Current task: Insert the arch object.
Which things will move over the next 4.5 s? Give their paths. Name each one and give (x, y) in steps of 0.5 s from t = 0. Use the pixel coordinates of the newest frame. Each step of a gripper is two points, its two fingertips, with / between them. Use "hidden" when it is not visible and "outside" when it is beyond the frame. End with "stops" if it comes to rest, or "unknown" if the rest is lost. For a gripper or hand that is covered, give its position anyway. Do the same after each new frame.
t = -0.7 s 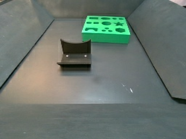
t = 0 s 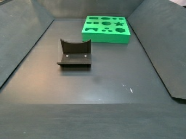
green arch peg: hidden hidden (96, 3) (95, 6) (93, 10) (90, 15) (90, 19) (92, 19) (95, 23) (94, 25)
robot gripper: outside outside (94, 2)/(90, 0) (92, 5)/(89, 3) (88, 10)/(87, 7) (84, 14)/(86, 11) (84, 19)/(86, 16) (86, 19)/(88, 16) (90, 23)/(91, 20) (89, 26)/(91, 22)

